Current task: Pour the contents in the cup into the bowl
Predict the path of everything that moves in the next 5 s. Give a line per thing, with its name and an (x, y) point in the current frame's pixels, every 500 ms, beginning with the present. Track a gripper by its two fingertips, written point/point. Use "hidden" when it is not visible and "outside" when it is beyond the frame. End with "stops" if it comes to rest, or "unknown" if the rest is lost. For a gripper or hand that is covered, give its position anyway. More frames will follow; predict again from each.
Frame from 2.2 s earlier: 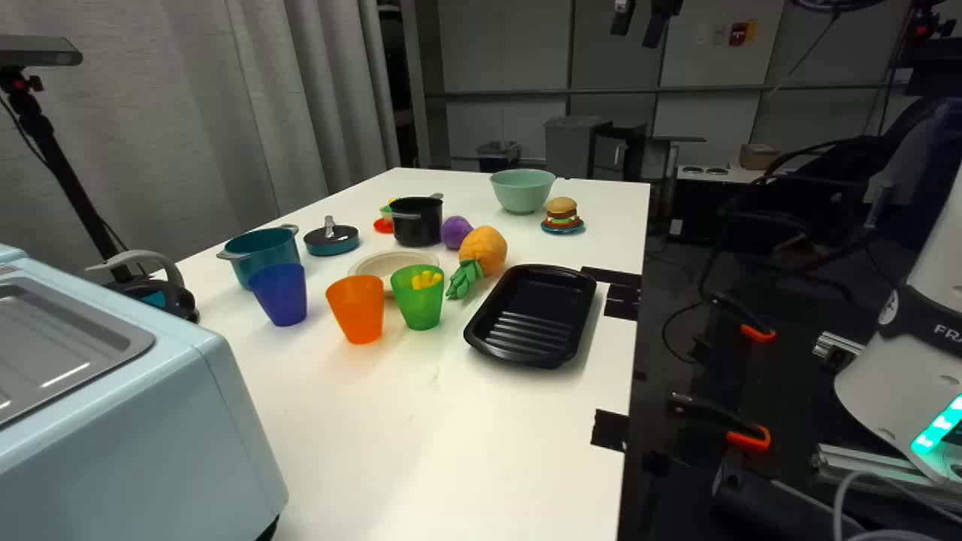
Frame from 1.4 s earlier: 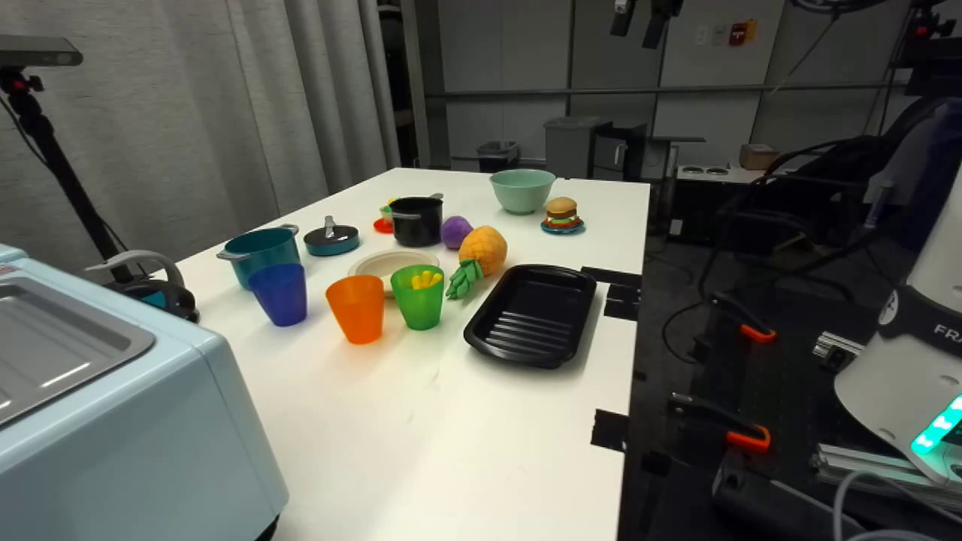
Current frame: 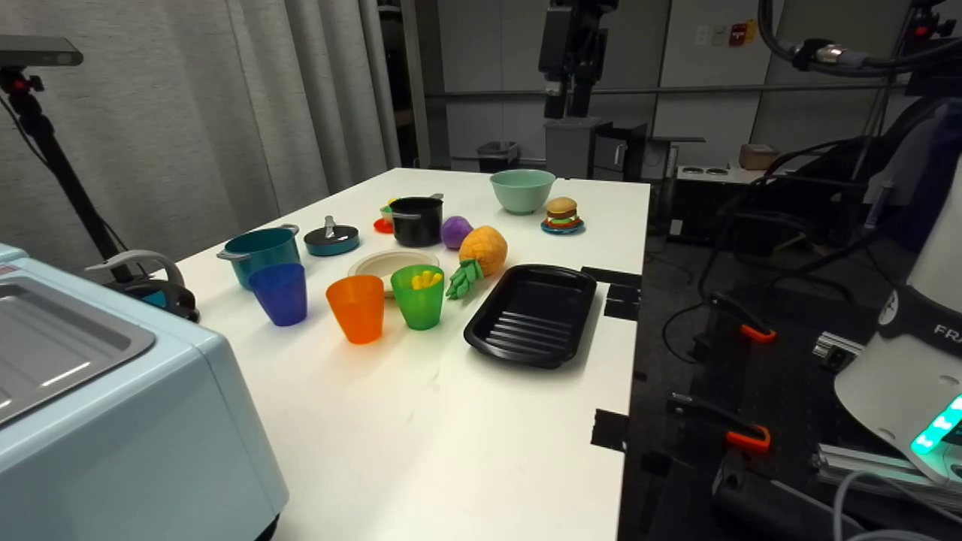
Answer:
gripper: (578, 115)/(555, 118) (559, 126)/(535, 128) (560, 127)/(537, 130) (557, 170)/(535, 181) (539, 209)/(519, 227) (506, 233)/(484, 257) (472, 249)/(444, 273) (460, 262)/(429, 287) (461, 271)/(429, 296) (450, 270)/(417, 294) (446, 301)/(413, 329)

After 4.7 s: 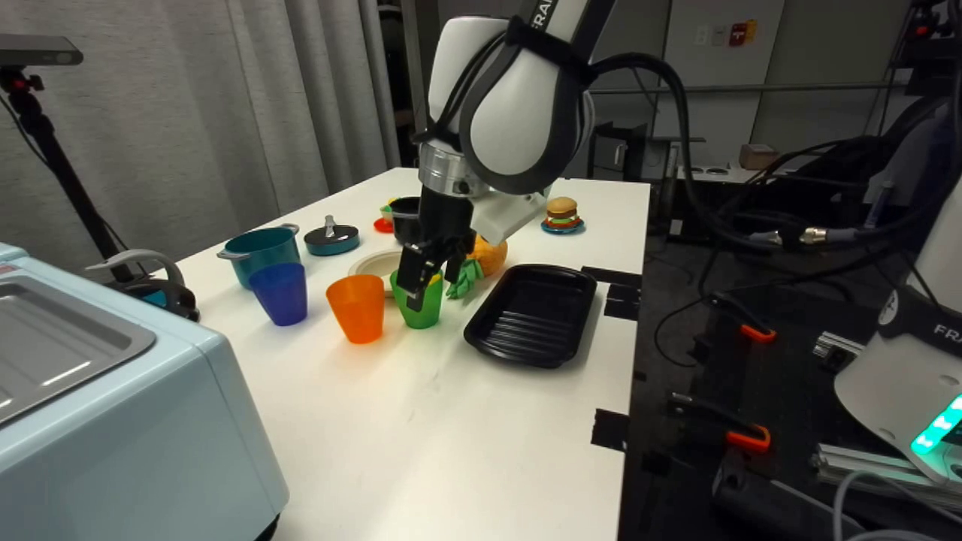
green plastic cup: (418, 296) (416, 296) (415, 296) (415, 296) (415, 296) (414, 296) (411, 295) (409, 295) (419, 277) (429, 258) (428, 240)
yellow toy fries: (422, 290) (422, 290) (422, 290) (422, 290) (422, 290) (421, 290) (419, 289) (417, 289) (424, 270) (432, 251) (431, 237)
gripper: (448, 282)/(414, 308) (442, 308)/(408, 337) (441, 308)/(407, 337) (444, 304)/(411, 332) (451, 291)/(418, 318) (430, 283)/(397, 311) (429, 274)/(396, 301) (423, 278)/(397, 299) (426, 282)/(400, 303) (443, 241)/(417, 256) (445, 226)/(418, 233)

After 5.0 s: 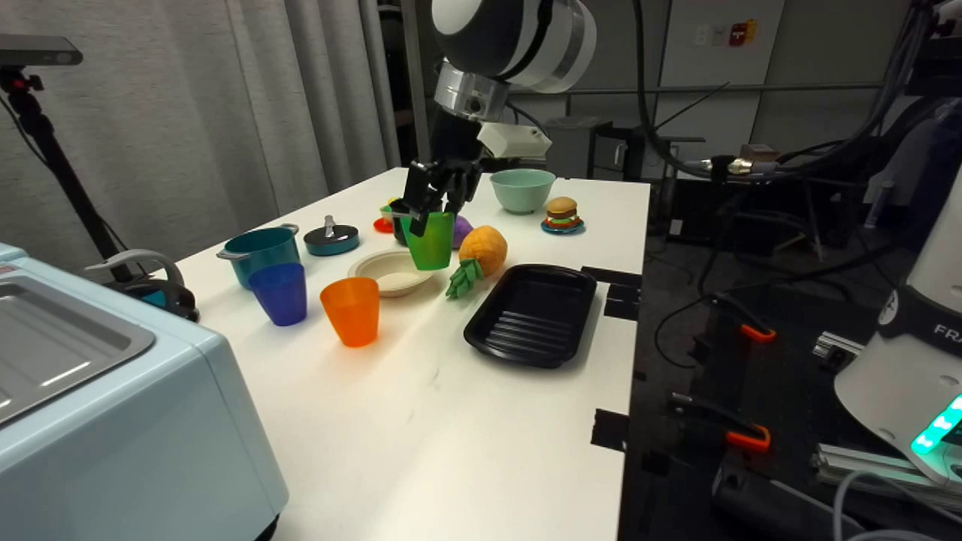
green plastic cup: (428, 240) (419, 233) (416, 227) (416, 227) (414, 224) (403, 217) (383, 219) (378, 218) (385, 221) (385, 221) (373, 221)
yellow toy fries: (431, 237) (422, 233) (418, 228) (418, 228) (416, 226) (405, 220) (384, 222) (379, 221) (387, 224) (386, 225) (376, 225)
gripper: (445, 226)/(418, 233) (438, 222)/(407, 223) (436, 218)/(402, 217) (436, 218)/(402, 217) (436, 219)/(402, 217) (421, 205)/(387, 201) (400, 206)/(363, 199) (399, 218)/(359, 206) (412, 220)/(372, 205) (410, 225)/(371, 207) (400, 228)/(362, 207)

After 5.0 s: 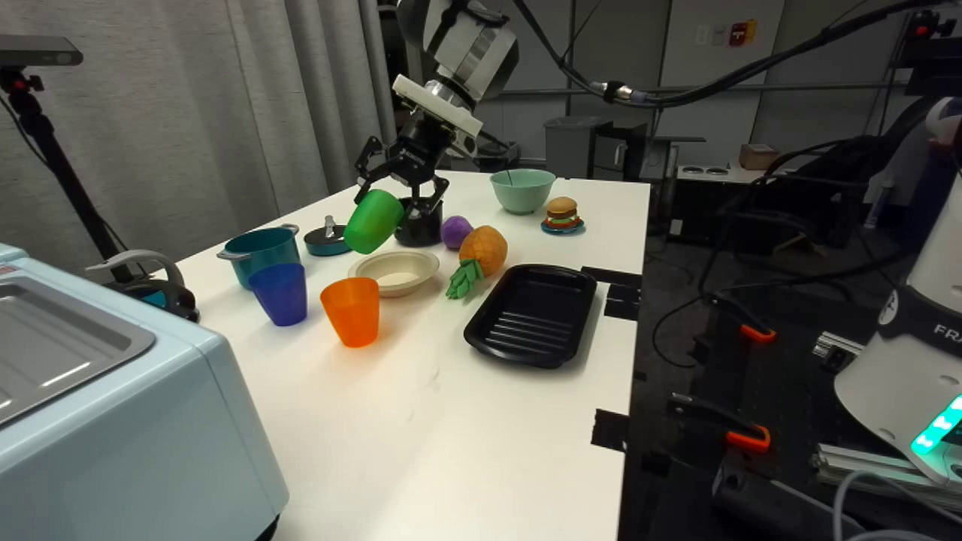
green plastic cup: (373, 221) (370, 219) (365, 212) (364, 214) (363, 216) (357, 210) (344, 195) (340, 185) (360, 204) (388, 231) (413, 249)
yellow toy fries: (376, 225) (373, 225) (376, 219) (386, 240) (397, 261) (401, 269) stops
gripper: (400, 228)/(362, 207) (397, 227)/(361, 206) (393, 222)/(362, 200) (391, 230)/(362, 209) (390, 229)/(360, 208) (383, 220)/(354, 199) (369, 207)/(344, 184) (363, 195)/(341, 172) (387, 220)/(358, 192) (413, 245)/(381, 217) (433, 260)/(405, 234)

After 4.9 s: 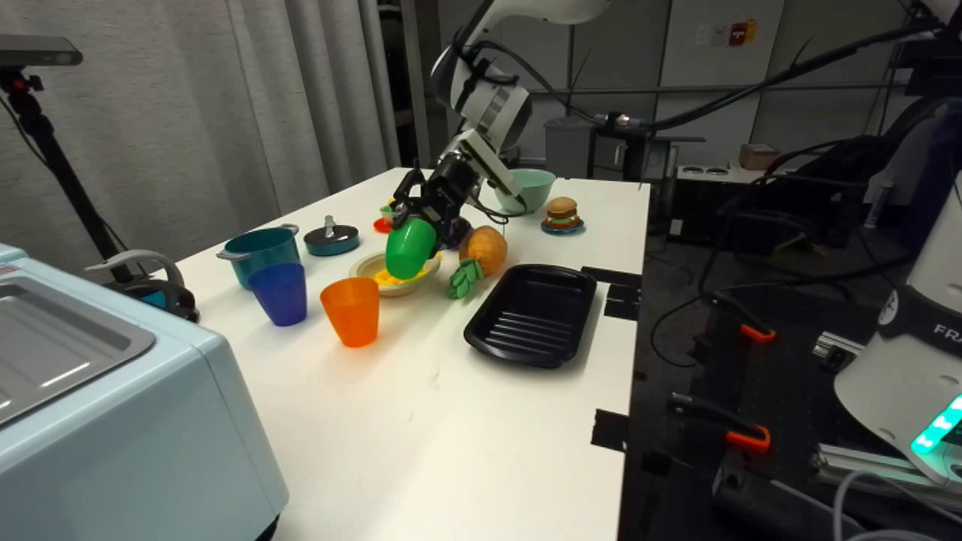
green plastic cup: (410, 248) (431, 259) (442, 263) stops
gripper: (431, 259)/(401, 233) (447, 266)/(425, 245) (463, 266)/(446, 251) (464, 265)/(452, 253) (465, 261)/(452, 250) (467, 263)/(455, 254) (433, 226)/(422, 217) (404, 151)/(392, 146) (418, 129)/(404, 135) (451, 154)/(434, 166) (474, 167)/(456, 180)

